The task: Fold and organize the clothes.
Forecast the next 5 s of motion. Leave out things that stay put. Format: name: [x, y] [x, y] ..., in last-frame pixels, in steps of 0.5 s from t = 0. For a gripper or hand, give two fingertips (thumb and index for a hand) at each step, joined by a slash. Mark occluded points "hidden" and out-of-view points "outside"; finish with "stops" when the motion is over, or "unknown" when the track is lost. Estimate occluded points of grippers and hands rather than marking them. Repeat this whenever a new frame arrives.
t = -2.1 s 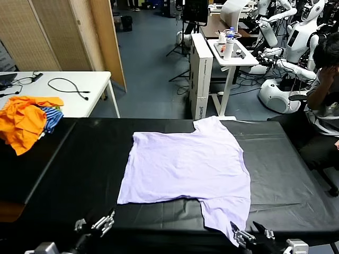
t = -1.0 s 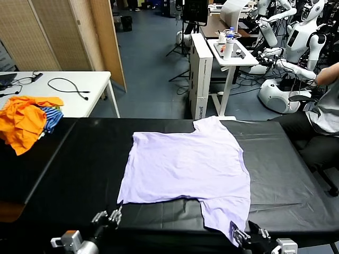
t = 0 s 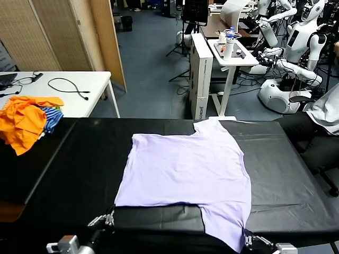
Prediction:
lavender T-shirt: [191, 177] [189, 172] [187, 168] [186, 165] [185, 162] [185, 162] [185, 163] [183, 167] [178, 176] [176, 182] [176, 182]
left gripper: [115, 204]/[113, 205] [115, 192]/[112, 193] [114, 180]/[111, 180] [117, 176]/[114, 177] [121, 177]/[114, 178] [126, 183]/[104, 185] [126, 184]/[109, 186] [116, 190]/[114, 191] [107, 202]/[103, 203] [104, 209]/[92, 210] [107, 194]/[84, 195]
right gripper: [242, 228]/[244, 228] [238, 206]/[241, 206] [235, 184]/[237, 185] [233, 172]/[238, 174] [232, 169]/[241, 170] [233, 187]/[253, 183] [234, 191]/[247, 188] [239, 195]/[242, 195] [237, 206]/[243, 205] [235, 211]/[248, 207] [232, 190]/[254, 185]
hand on the left: outside outside outside outside outside outside outside outside outside [332, 123]/[333, 127] [325, 122]/[323, 126]

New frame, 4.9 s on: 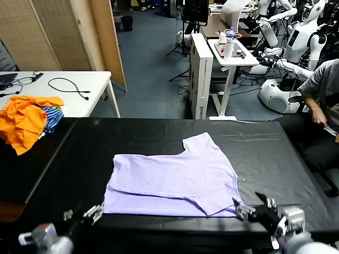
lavender T-shirt: [176, 182] [176, 182] [176, 182] [176, 182] [176, 182] [176, 182] [175, 181] [174, 181] [173, 187] [173, 190] [173, 192]
left gripper: [105, 201]/[81, 202] [115, 167]/[97, 170] [118, 157]/[105, 158] [120, 155]/[108, 155] [121, 155]/[111, 155] [121, 155]/[115, 156] [115, 155]/[113, 155] [113, 157]/[110, 158] [113, 166]/[111, 167] [113, 174]/[110, 175] [112, 178]/[102, 178]
right gripper: [233, 198]/[255, 192] [230, 159]/[249, 155] [215, 146]/[231, 142] [208, 144]/[222, 140] [208, 146]/[218, 142] [210, 145]/[215, 143] [213, 143]/[215, 142] [219, 147]/[221, 146] [226, 163]/[228, 162] [230, 180]/[232, 180] [225, 191]/[235, 188]
hand on the left: [326, 122]/[324, 127] [320, 119]/[318, 124] [319, 118]/[317, 124] [319, 118]/[317, 124] stops

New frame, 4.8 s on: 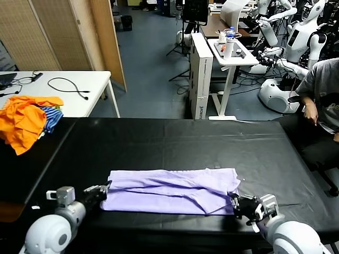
lavender T-shirt: [173, 192] [173, 192] [173, 192] [173, 192] [171, 190] [168, 189] [167, 189] [167, 189] [167, 189] [142, 188] [135, 187]
left gripper: [112, 181]/[109, 182] [113, 174]/[92, 173] [117, 171]/[99, 171] [119, 170]/[105, 172] [114, 171]/[107, 173] [110, 170]/[101, 173] [112, 173]/[92, 176] [115, 181]/[99, 185] [111, 184]/[105, 187] [83, 183]/[80, 184] [93, 176]/[91, 177]
right gripper: [228, 193]/[231, 193] [221, 188]/[241, 182] [224, 176]/[243, 173] [225, 170]/[241, 169] [224, 170]/[233, 169] [222, 166]/[230, 166] [217, 166]/[235, 164] [217, 167]/[235, 164] [216, 167]/[234, 164] [214, 168]/[233, 165] [216, 171]/[236, 168]

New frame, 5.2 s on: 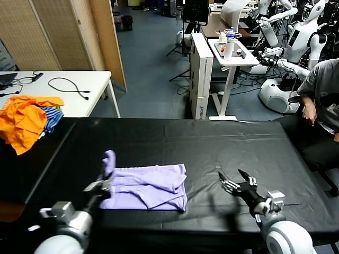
lavender T-shirt: [140, 186] [155, 185] [156, 186] [156, 187] [156, 187] [156, 187] [156, 187] [156, 187] [152, 187] [136, 184] [124, 179]
left gripper: [112, 173]/[110, 174] [165, 167]/[162, 169] [170, 173]/[162, 173] [176, 175]/[158, 174] [131, 168]/[106, 169] [124, 169]/[99, 171] [129, 172]/[104, 175] [133, 175]/[109, 179] [130, 176]/[120, 182] [108, 176]/[104, 178] [115, 173]/[112, 174]
right gripper: [218, 172]/[238, 169] [230, 184]/[251, 183] [226, 182]/[246, 180] [208, 180]/[228, 176] [176, 182]/[193, 173] [181, 180]/[199, 169] [190, 171]/[208, 163] [198, 162]/[217, 156] [200, 160]/[220, 154] [202, 160]/[222, 154] [205, 163]/[225, 158]

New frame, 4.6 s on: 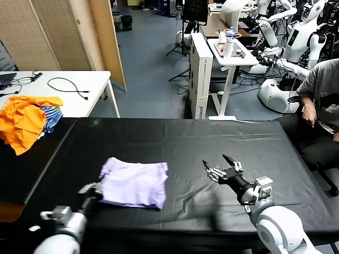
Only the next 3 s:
lavender T-shirt: [133, 183] [122, 178] [110, 172] [120, 177] [130, 182] [142, 184] [152, 183]
left gripper: [104, 176]/[101, 177] [118, 172]/[115, 173] [132, 167]/[129, 168] [131, 165]/[118, 165] [130, 162]/[107, 162] [123, 161]/[97, 161] [119, 163]/[95, 162]
right gripper: [203, 160]/[222, 155] [205, 164]/[225, 159] [208, 168]/[228, 163] [185, 177]/[202, 174] [162, 187]/[176, 185] [167, 191]/[172, 190] [184, 189]/[196, 185]

